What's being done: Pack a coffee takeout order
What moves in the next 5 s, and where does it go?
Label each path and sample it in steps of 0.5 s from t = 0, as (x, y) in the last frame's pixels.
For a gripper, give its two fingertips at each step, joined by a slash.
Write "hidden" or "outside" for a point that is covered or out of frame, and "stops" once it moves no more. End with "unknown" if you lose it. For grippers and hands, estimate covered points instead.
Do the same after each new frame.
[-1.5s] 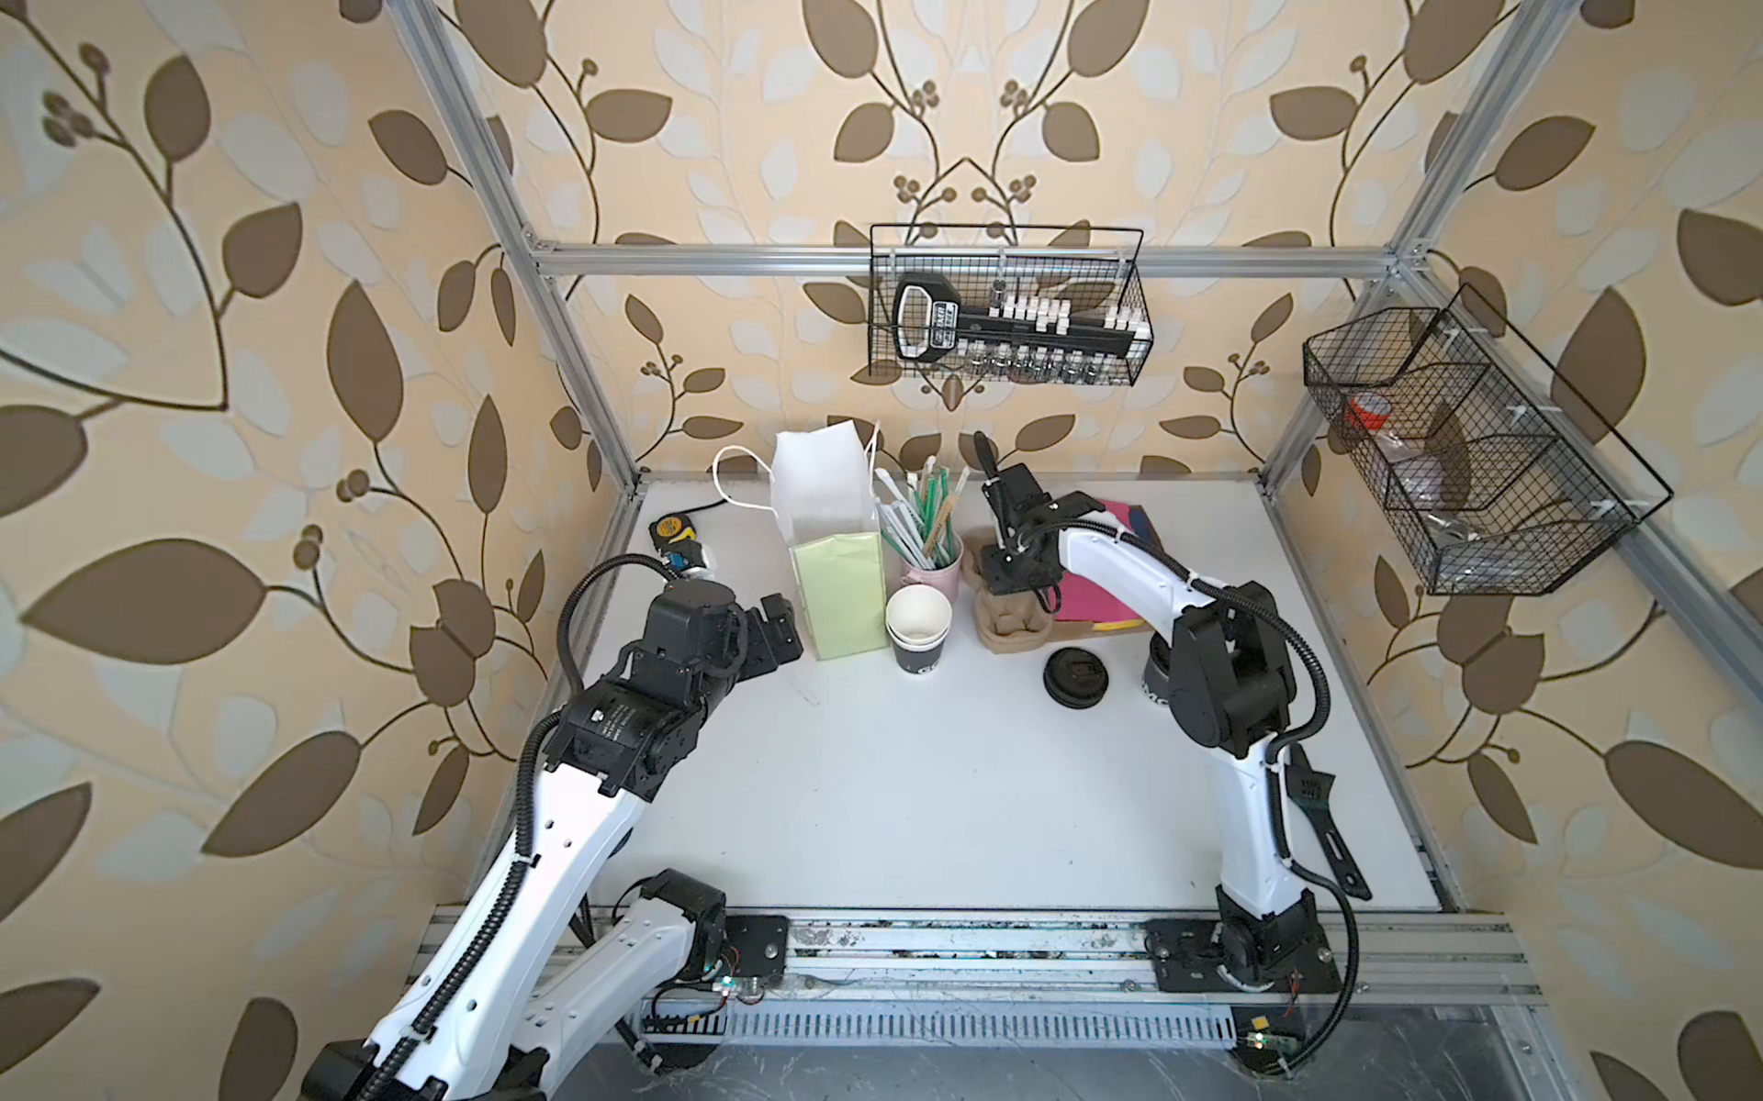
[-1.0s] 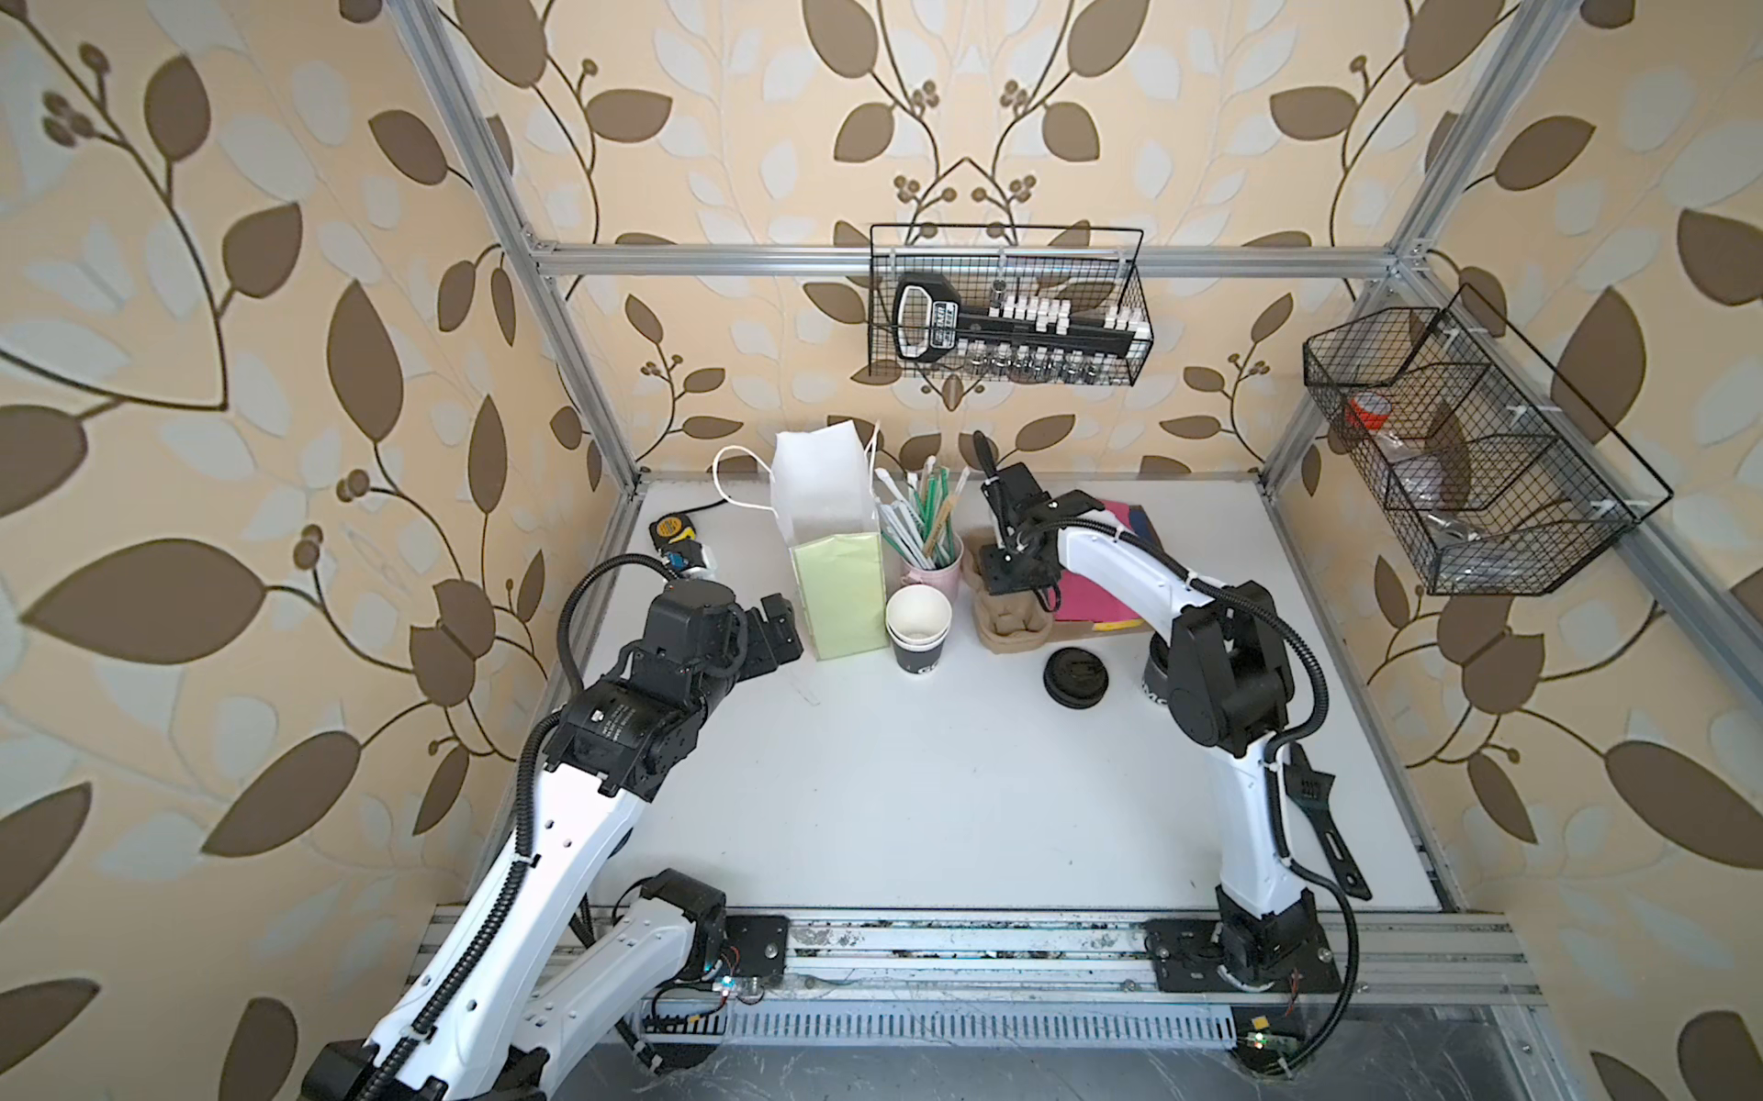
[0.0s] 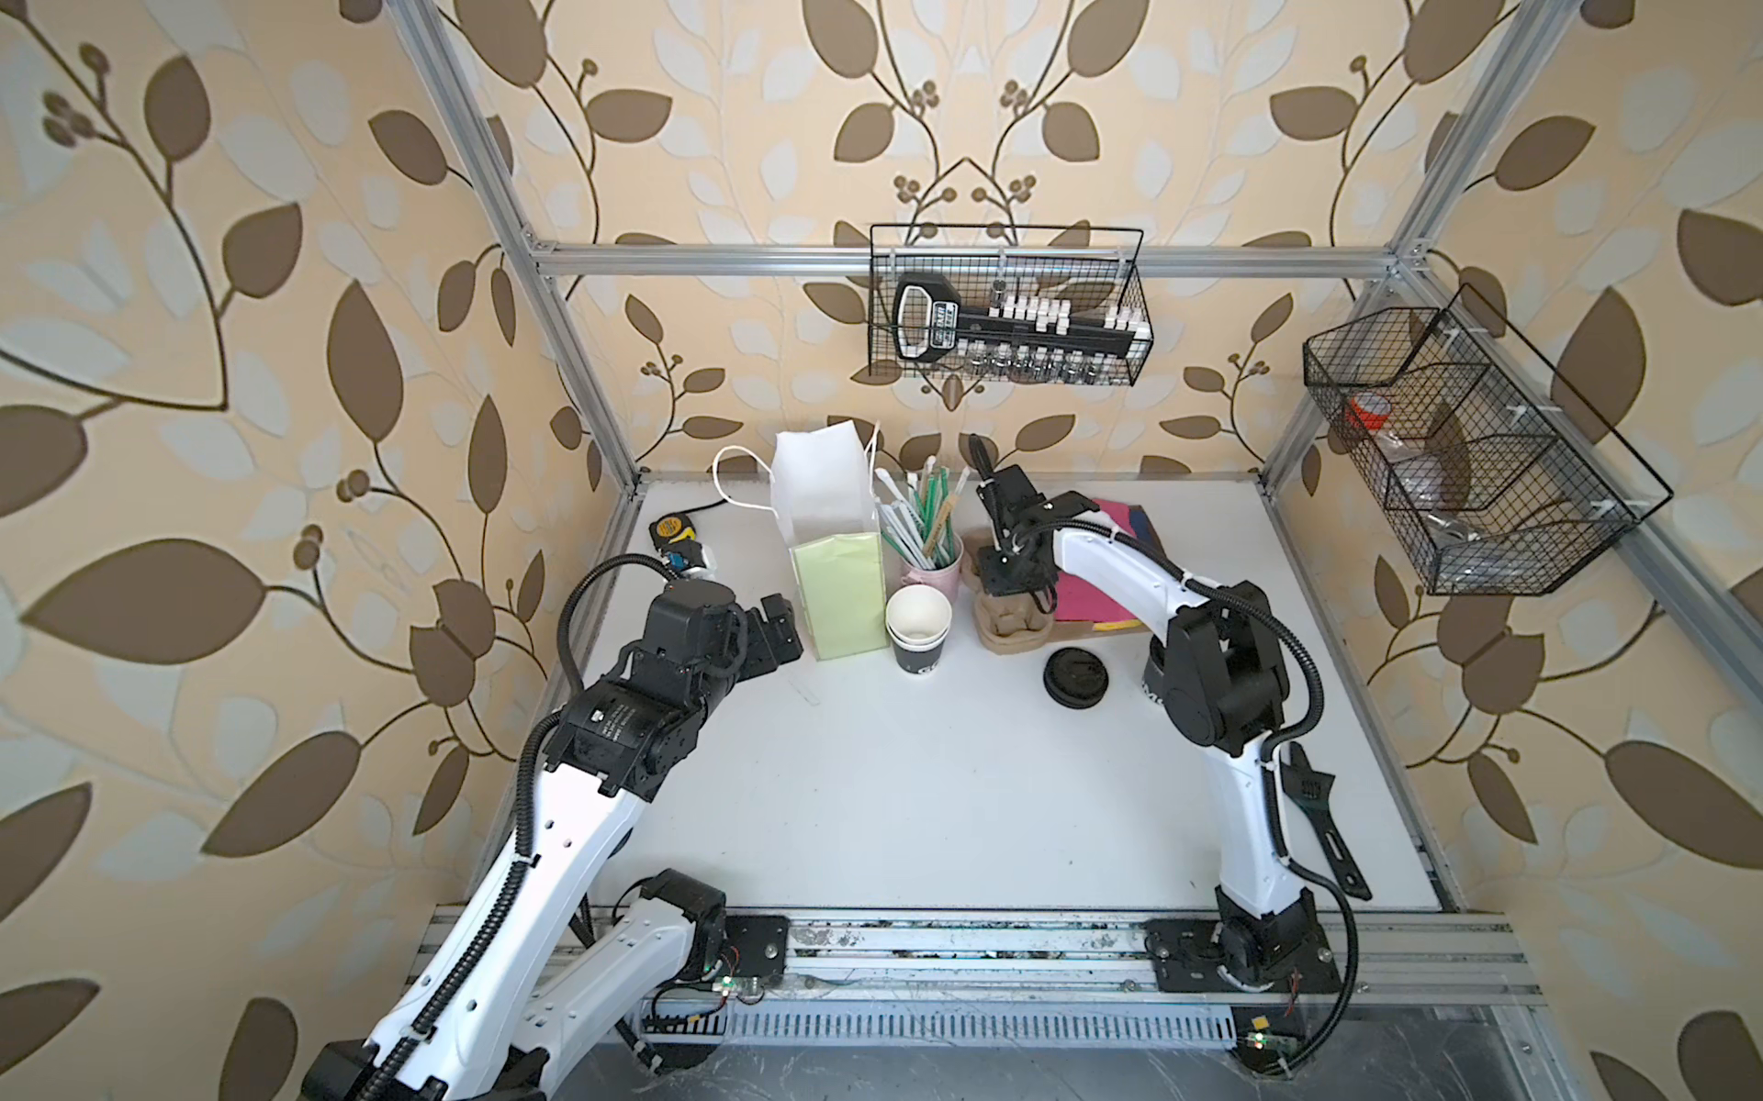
brown pulp cup carrier: (1005, 584) (1009, 576) (1013, 569) (1017, 562) (1028, 645) (1039, 729) (1045, 762) stops
robot's left gripper: (715, 631)/(790, 608) (715, 631)/(790, 608) (715, 631)/(790, 608) (715, 631)/(790, 609) (716, 631)/(791, 609) (718, 631)/(792, 609) (718, 631)/(792, 609) (715, 631)/(790, 609) (702, 574)/(778, 544) (733, 551)/(792, 523) (754, 533)/(789, 517)
robot's right gripper: (995, 583)/(1014, 581) (997, 572)/(1016, 570) (993, 571)/(1014, 569) (1013, 558)/(1035, 556) (1028, 672)/(1053, 666) (1037, 764)/(1060, 757) (1027, 752)/(1059, 744) (1023, 759)/(1063, 745) (1042, 742)/(1089, 731) (1050, 740)/(1110, 726) (1046, 750)/(1107, 734)

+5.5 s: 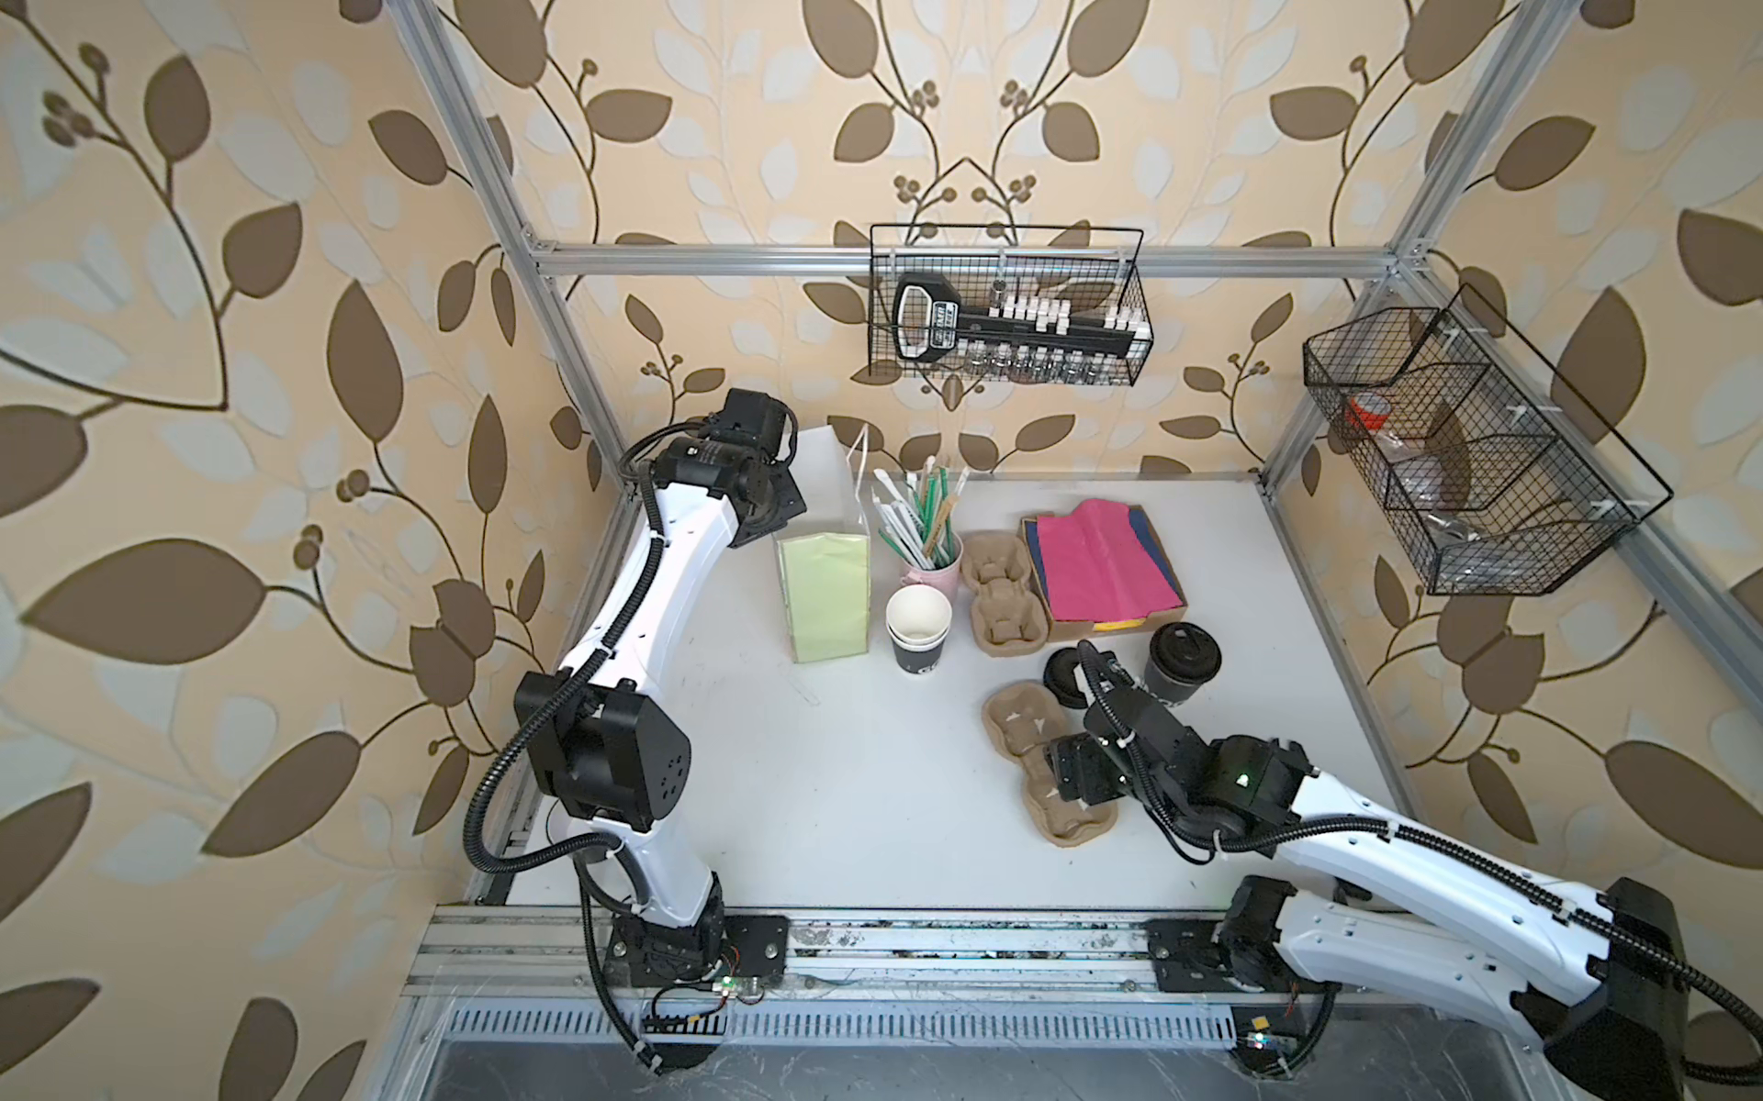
brown pulp cup carrier: (1050, 762) (1050, 762) (1050, 762) (1056, 754) (1072, 750) (1085, 750) (1090, 749) (1093, 749) (1095, 749) stops
green and white paper bag: (821, 545) (771, 562) (807, 634) (842, 668) (872, 672) (891, 686) (917, 697) (948, 699) (979, 701) (996, 692) (997, 697)
robot's left gripper: (767, 516)/(768, 515) (713, 554)/(714, 553) (734, 644)/(735, 643) (778, 664)/(779, 663) (818, 669)/(819, 669) (833, 692)/(834, 691) (846, 711)/(847, 711) (885, 715)/(886, 714) (931, 704)/(932, 704) (937, 690)/(938, 689) (908, 677)/(958, 660)
robot's right gripper: (1047, 754)/(1110, 738) (1070, 752)/(1126, 746) (1087, 778)/(1125, 776) (1094, 782)/(1116, 781) (1109, 781)/(1120, 782) (1120, 787)/(1131, 788) (1125, 781)/(1136, 783) (1127, 777)/(1138, 779) (1128, 778)/(1141, 780) (1120, 773)/(1154, 780) (1096, 753)/(1138, 761)

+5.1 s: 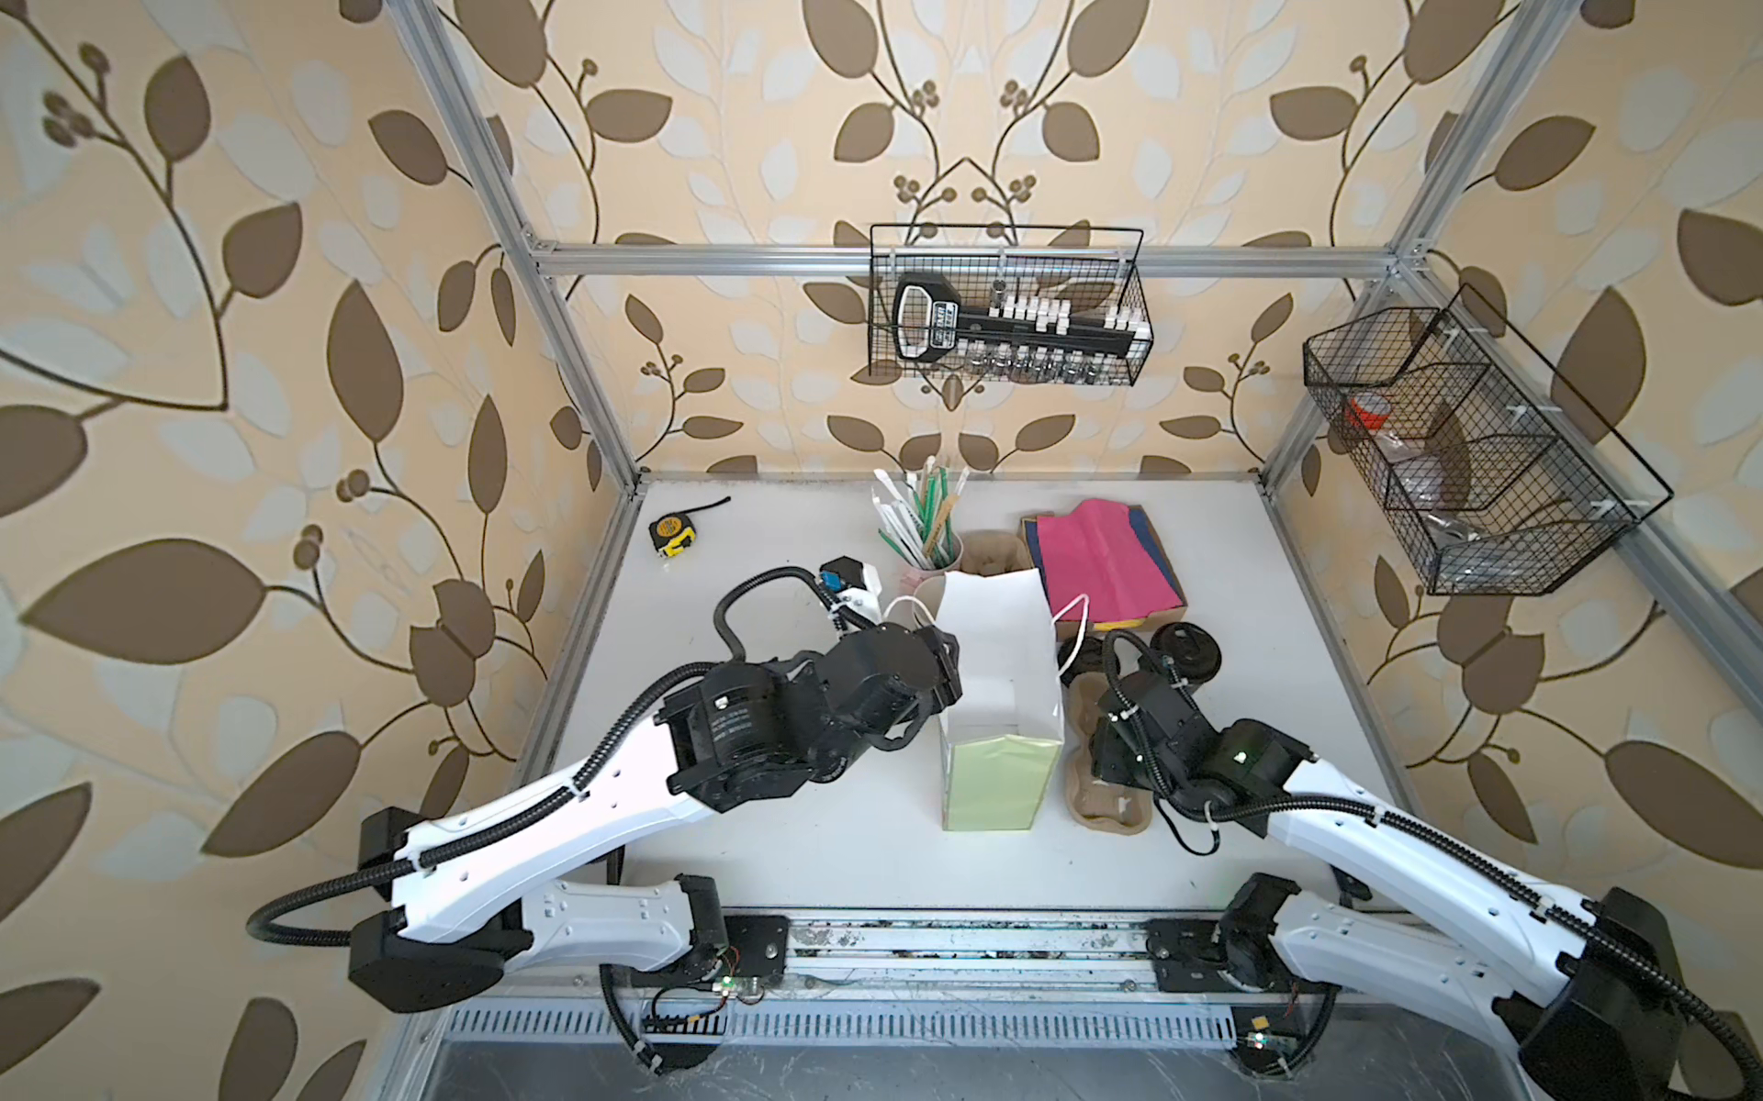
brown pulp cup carrier: (1107, 751) (1107, 751) (1107, 751) (1107, 751) (1107, 751) (1107, 751) (1110, 751) (1112, 751) (1117, 745) (1139, 719) (1169, 676)
robot's left gripper: (898, 660)/(953, 643) (862, 630)/(903, 617) (870, 637)/(879, 634) (882, 678)/(883, 678) (876, 691)/(877, 691) (882, 699)/(883, 699) (885, 709)/(885, 709) (887, 712)/(888, 712) (890, 717)/(891, 716) stops
robot's right gripper: (1093, 744)/(1135, 753) (1104, 742)/(1146, 753) (1097, 739)/(1137, 748) (1098, 738)/(1134, 747) (1096, 746)/(1130, 753) (1097, 747)/(1126, 753) (1103, 743)/(1129, 749) (1100, 748)/(1128, 754) (1106, 745)/(1126, 750) (1128, 732)/(1149, 737) (1161, 677)/(1184, 681)

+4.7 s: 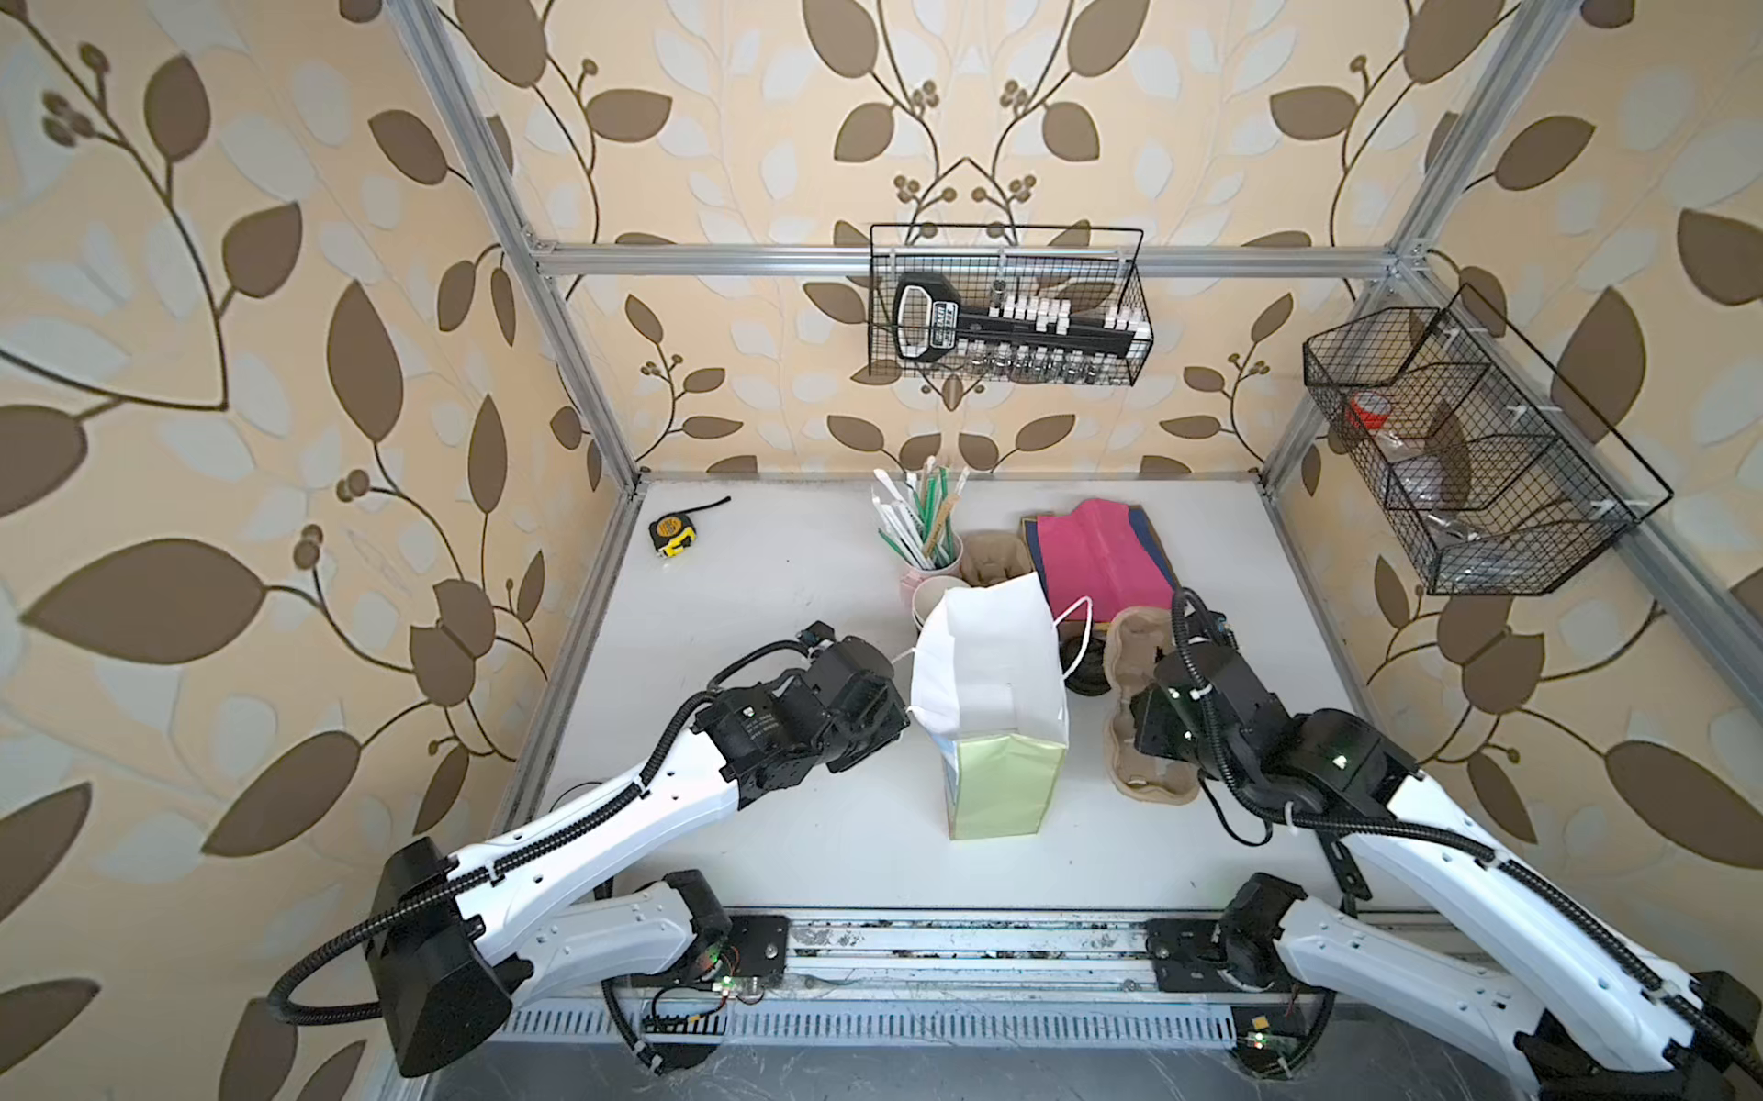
brown pulp cup carrier: (1151, 705) (1185, 651) (1171, 610) (1054, 613) (1039, 629) (1043, 644) stops
green and white paper bag: (995, 705) (1009, 708) (1019, 710) (1021, 710) (1026, 710) (1028, 710) (1034, 709) (1041, 706) (1043, 696) stops
robot's left gripper: (897, 713)/(898, 713) (907, 711)/(908, 710) (915, 696)/(916, 696) (916, 695)/(917, 695) (914, 692)/(915, 691) (911, 687)/(912, 686) (919, 682)/(920, 682) (922, 677)/(922, 677) (930, 680)/(932, 680) stops
robot's right gripper: (1135, 705)/(1157, 709) (1186, 653)/(1210, 658) (1145, 610)/(1169, 611) (1025, 614)/(1051, 612) (1016, 628)/(1041, 629) (1027, 651)/(1052, 653) stops

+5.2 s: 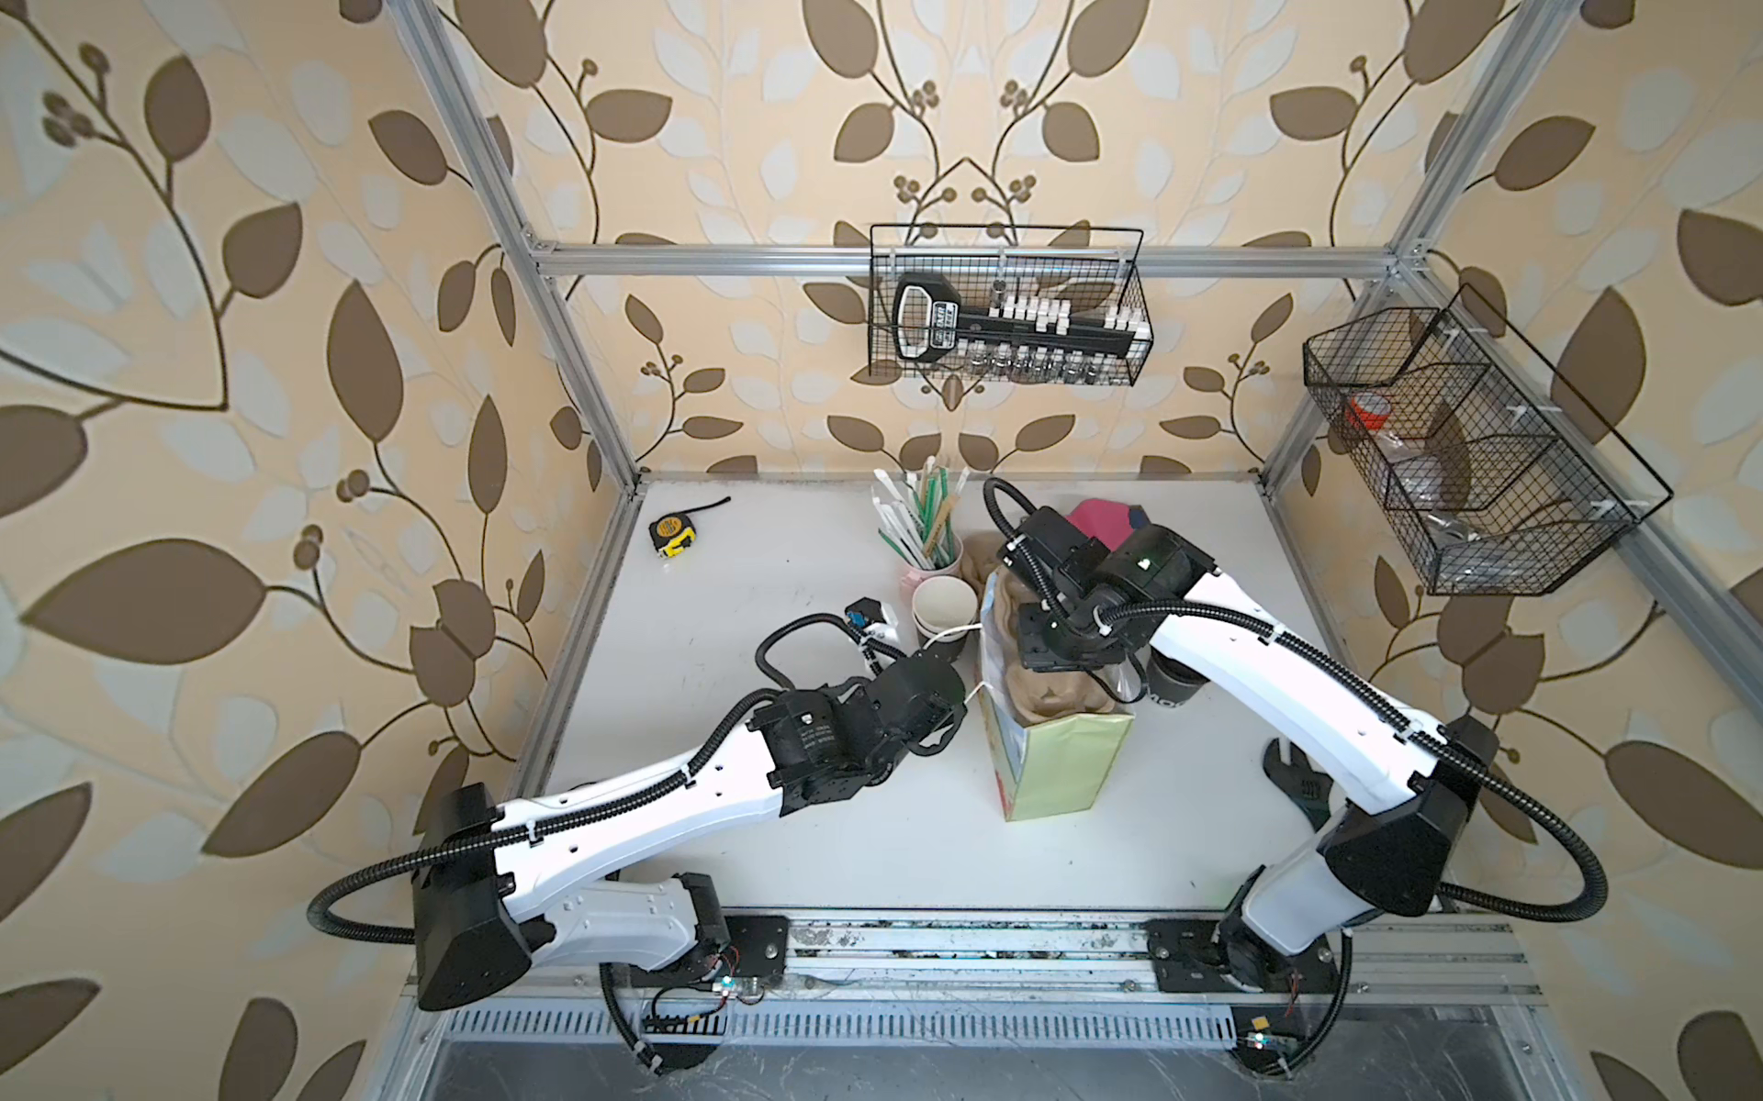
brown pulp cup carrier: (1050, 644) (1056, 658) (1063, 667) (1068, 671) (1072, 680) (1074, 690) (1072, 700) (1069, 715) stops
green and white paper bag: (1052, 688) (1056, 693) (1061, 699) (1063, 704) (1065, 710) stops
robot's right gripper: (1034, 654)/(1058, 653) (1044, 668)/(1068, 666) (1048, 680)/(1071, 678) (1051, 681)/(1075, 679) (1051, 689)/(1076, 686) (1060, 711)/(1083, 707) (1050, 717)/(1073, 713) (1039, 736)/(1061, 732) stops

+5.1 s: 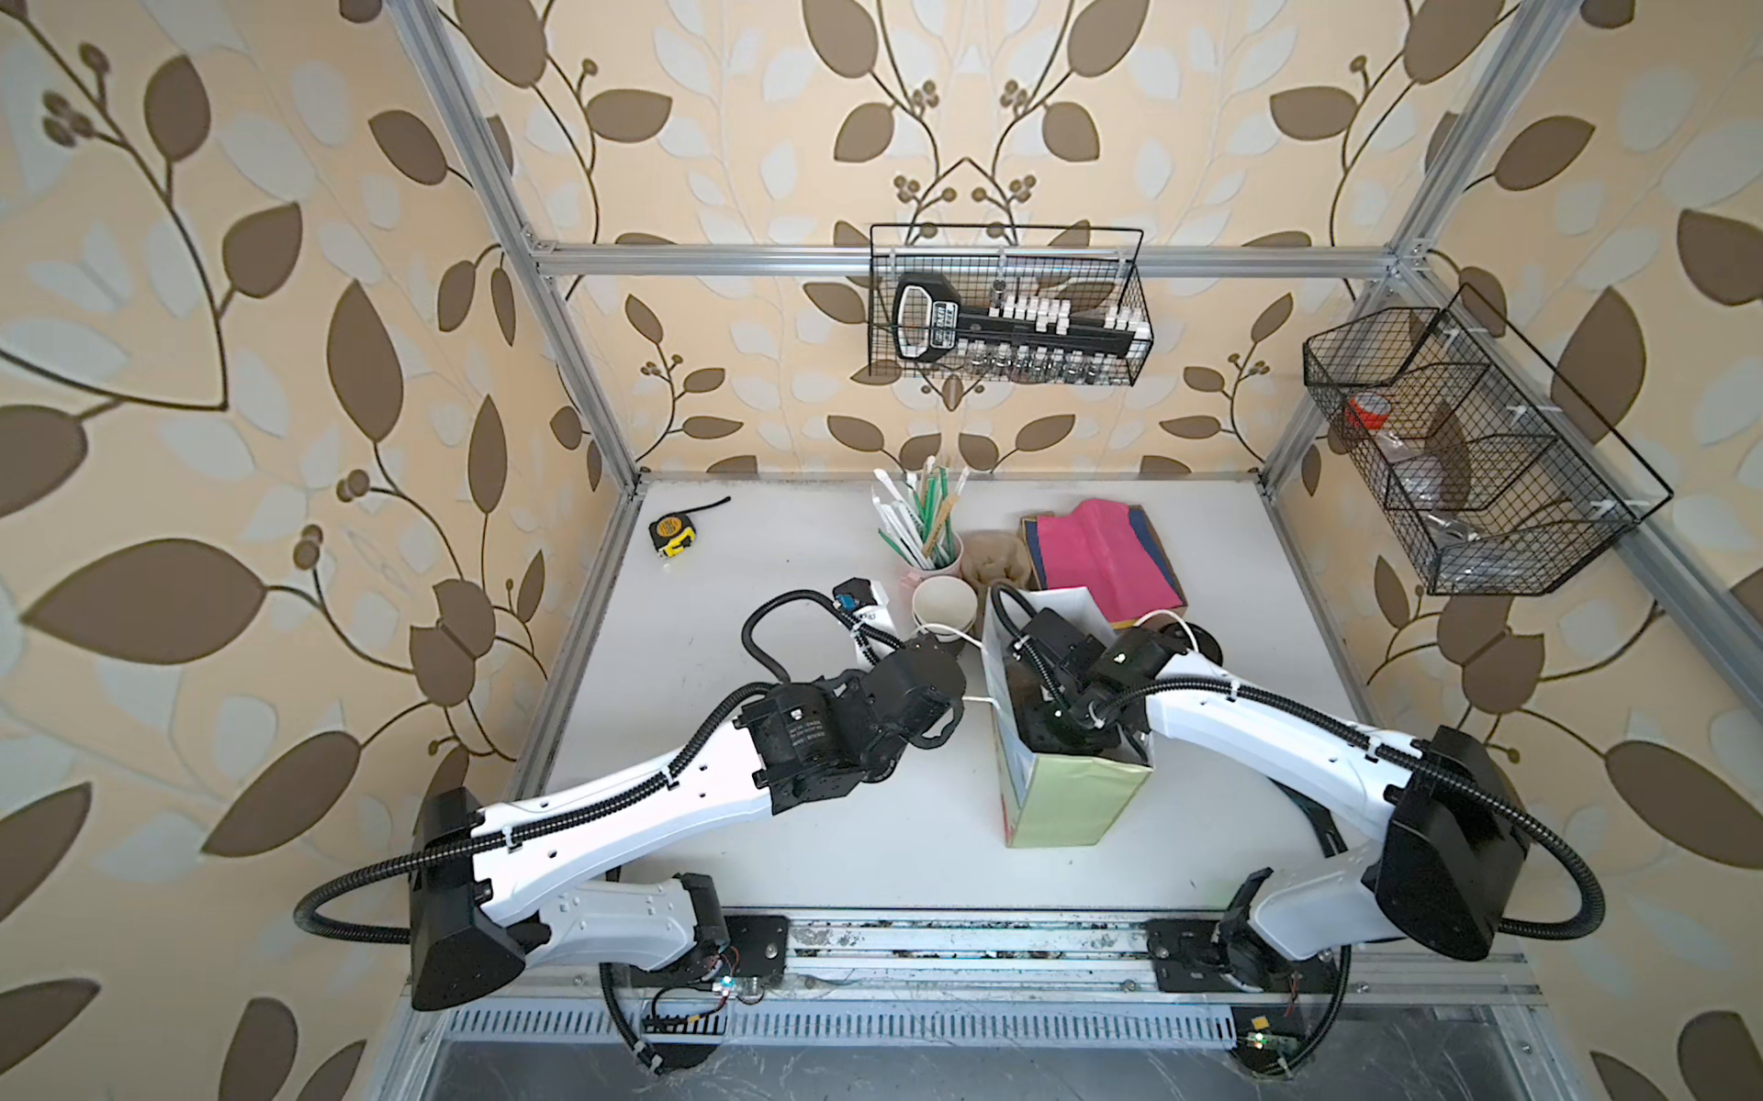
robot's right gripper: (1034, 745)/(1056, 743) (1033, 766)/(1054, 763) (1030, 772)/(1053, 769) (1030, 779)/(1064, 775) (1022, 777)/(1066, 771) (1016, 778)/(1070, 771) (1001, 754)/(1073, 747) (1000, 745)/(1071, 733) (989, 732)/(1058, 717) (992, 694)/(1062, 679) (1002, 682)/(1076, 667)

